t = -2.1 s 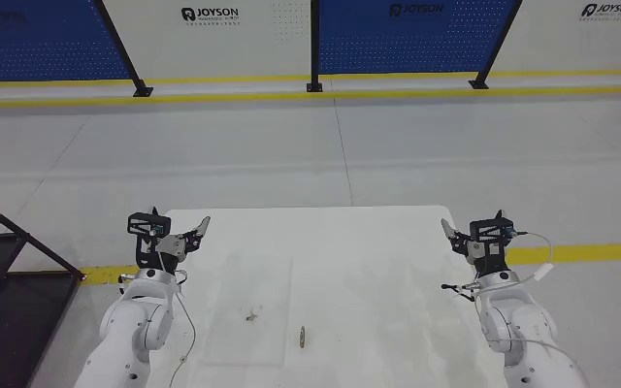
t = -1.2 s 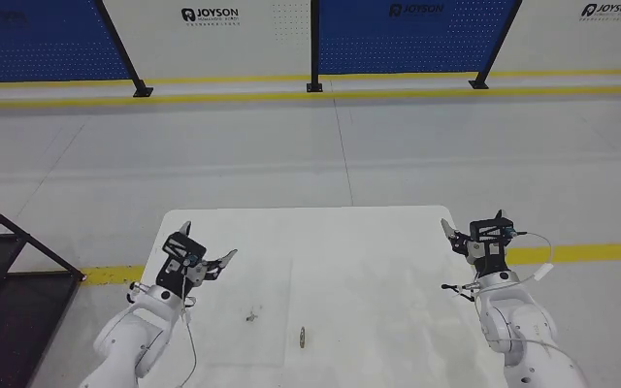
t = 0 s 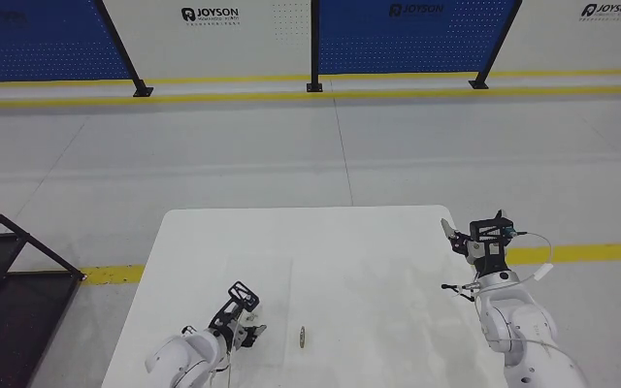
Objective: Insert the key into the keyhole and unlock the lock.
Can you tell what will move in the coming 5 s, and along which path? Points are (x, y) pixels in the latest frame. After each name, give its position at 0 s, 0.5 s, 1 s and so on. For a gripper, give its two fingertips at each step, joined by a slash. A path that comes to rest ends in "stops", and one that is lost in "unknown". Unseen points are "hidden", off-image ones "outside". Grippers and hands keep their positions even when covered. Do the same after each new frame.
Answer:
small silver key: (251, 317) hidden hidden hidden (231, 292) (226, 294) (226, 294) (226, 294) (229, 292) (236, 288) (245, 288)
brass padlock: (302, 337) (302, 337) (302, 337) (302, 337) (302, 337) (302, 337) (302, 337) (301, 336) (311, 318) (329, 294) (331, 295)
robot's left gripper: (239, 307)/(267, 332) (250, 309)/(260, 318) (253, 309)/(254, 310) (248, 304)/(249, 305) (237, 286)/(238, 287) (223, 291)/(223, 291) (223, 291)/(223, 291) (223, 291)/(223, 291) (223, 287)/(224, 288) (234, 290)/(234, 290) (235, 290)/(235, 291)
robot's right gripper: (439, 222)/(501, 214) (439, 222)/(501, 214) (439, 222)/(501, 214) (439, 222)/(501, 214) (439, 222)/(501, 214) (336, 324)/(375, 280) (287, 377)/(317, 324) (291, 346)/(303, 330) (304, 309)/(305, 308) (330, 297)/(331, 296) (330, 298)/(331, 297)

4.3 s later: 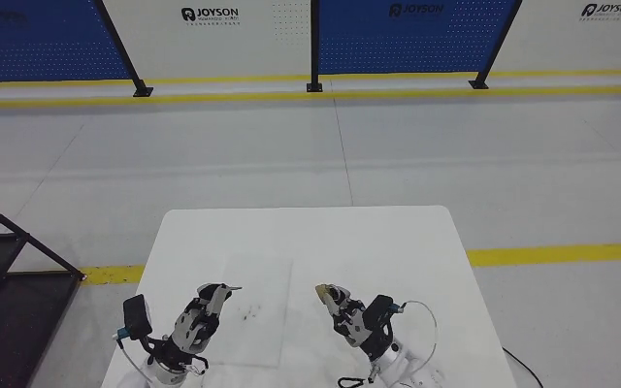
small silver key: (233, 288) (242, 288) (250, 288) (259, 288) (286, 298) (300, 302) (304, 300) (309, 299) stops
robot's left gripper: (224, 285)/(225, 285) (235, 290)/(235, 291) (234, 279)/(234, 279) (248, 283)/(247, 284) (279, 292)/(278, 292) (293, 297)/(293, 297) (296, 293)/(296, 293) (299, 292)/(299, 293) (298, 290)/(298, 290) (301, 291)/(301, 291) (301, 285)/(299, 301)

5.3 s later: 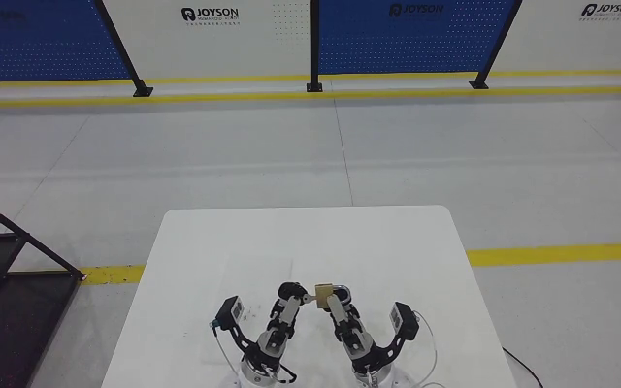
small silver key: (312, 298) (312, 298) (312, 298) (312, 298) (312, 303) (312, 307) (309, 308) (310, 299) (298, 306) (275, 327) (276, 332)
brass padlock: (331, 296) (330, 296) (329, 296) (328, 296) (327, 298) (326, 301) (324, 301) (325, 293) (309, 298) (282, 317) (282, 320)
robot's left gripper: (297, 283)/(295, 302) (300, 290)/(301, 306) (302, 297)/(303, 298) (303, 299)/(303, 299) (309, 304)/(309, 305) (307, 312)/(307, 313) (310, 315)/(310, 315) (283, 291)/(305, 323) (187, 282)/(212, 321) (184, 288)/(216, 321) (176, 288)/(211, 318)
robot's right gripper: (329, 294)/(329, 293) (329, 292)/(329, 292) (326, 294)/(326, 293) (324, 294)/(324, 294) (324, 295)/(324, 295) (324, 297)/(324, 296) (316, 300)/(316, 300) (328, 288)/(328, 287) (270, 314)/(271, 314) (252, 335)/(266, 323) (251, 350)/(289, 314)

